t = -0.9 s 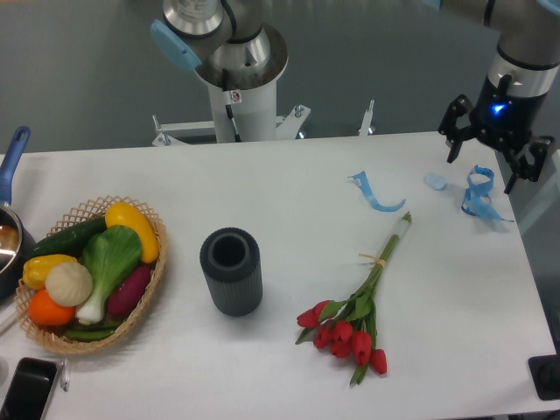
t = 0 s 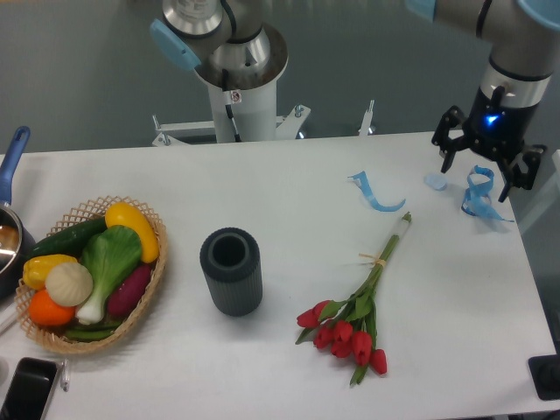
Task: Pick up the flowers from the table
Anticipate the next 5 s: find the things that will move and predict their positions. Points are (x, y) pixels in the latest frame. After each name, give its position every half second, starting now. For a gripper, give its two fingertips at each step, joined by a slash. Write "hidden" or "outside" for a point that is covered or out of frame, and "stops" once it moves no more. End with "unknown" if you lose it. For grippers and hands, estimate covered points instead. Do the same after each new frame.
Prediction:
gripper: (500, 197)/(447, 170) (496, 205)/(441, 182) (471, 218)/(419, 196) (447, 244)/(396, 227) (427, 276)/(379, 257) (420, 297)/(372, 280) (406, 301)/(360, 283) (392, 302)/(348, 283) (385, 305)/(343, 285) (382, 311)/(342, 292) (375, 309)/(348, 296)

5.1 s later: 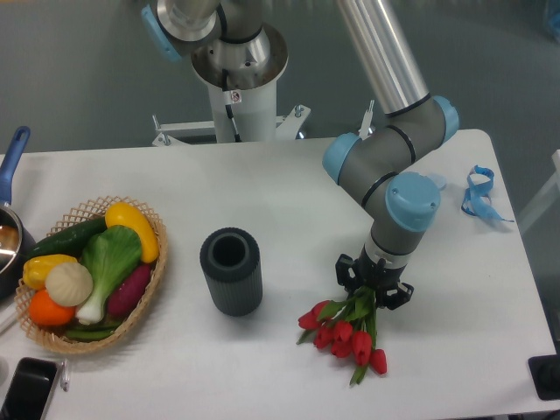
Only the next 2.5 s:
bouquet of red tulips: (358, 308) (361, 311) (382, 318) (391, 307) (399, 297) (403, 291)
gripper: (374, 309)/(349, 297) (373, 309)/(355, 301) (393, 313)/(376, 306) (423, 310)/(400, 302) (411, 299)/(387, 289) (416, 296)/(391, 286)

